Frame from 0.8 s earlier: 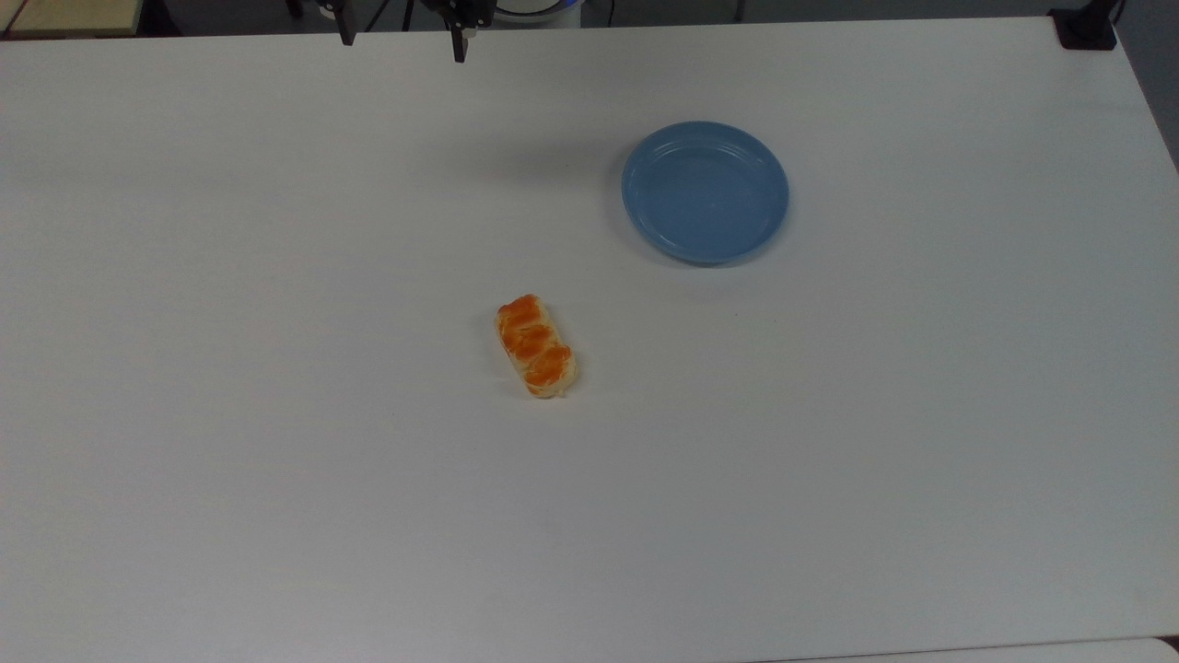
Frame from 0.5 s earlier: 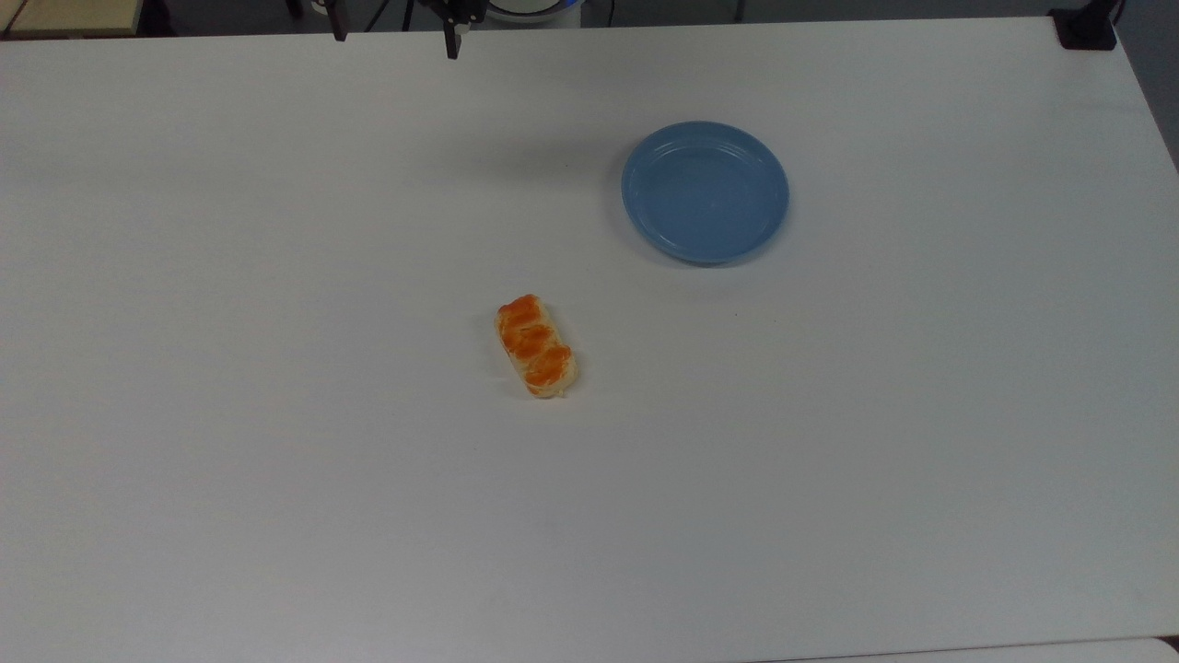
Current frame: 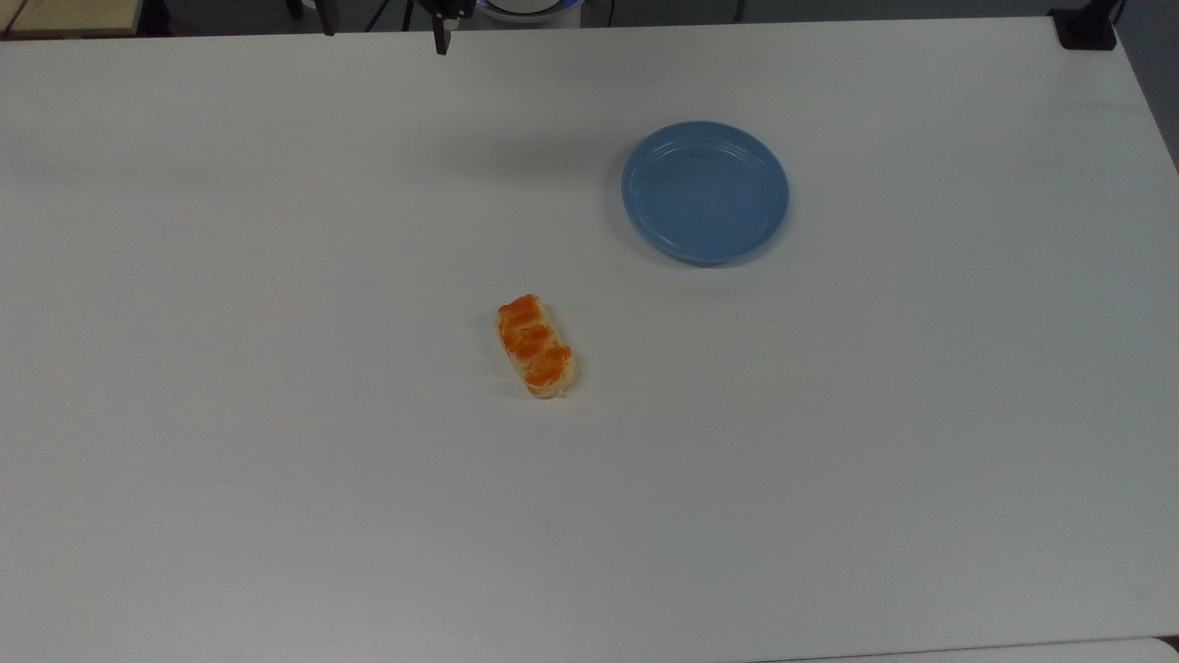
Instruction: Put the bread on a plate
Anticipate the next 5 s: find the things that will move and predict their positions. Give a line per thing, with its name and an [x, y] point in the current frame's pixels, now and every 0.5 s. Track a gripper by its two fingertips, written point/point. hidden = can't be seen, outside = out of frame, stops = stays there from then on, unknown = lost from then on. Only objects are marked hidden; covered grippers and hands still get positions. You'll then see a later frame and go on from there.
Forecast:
golden-brown bread: [536, 346] [536, 346] [536, 346] [536, 346] [536, 346] [536, 346] [537, 347] [543, 329] [572, 272] [668, 210] [706, 185]
gripper: [335, 30]/[436, 47] [329, 29]/[430, 46] [323, 34]/[424, 51] [370, 107]/[471, 111] [454, 270]/[546, 265] [484, 317]/[569, 309] [509, 355]/[584, 346] [525, 357]/[556, 354] [559, 269]/[593, 265] [664, 212]/[695, 208] [695, 187]/[737, 182]

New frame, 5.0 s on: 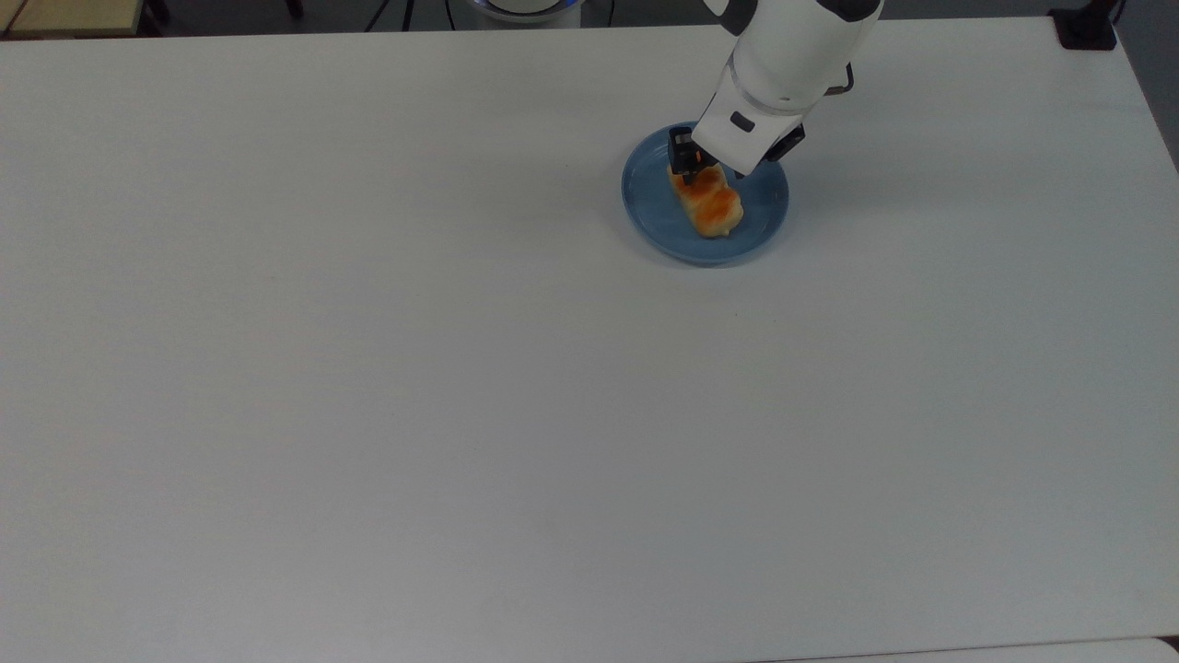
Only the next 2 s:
gripper: [693, 186]/[740, 181] [674, 179]/[750, 175] [504, 156]/[599, 166] [383, 143]/[479, 161] [377, 124]/[473, 143]

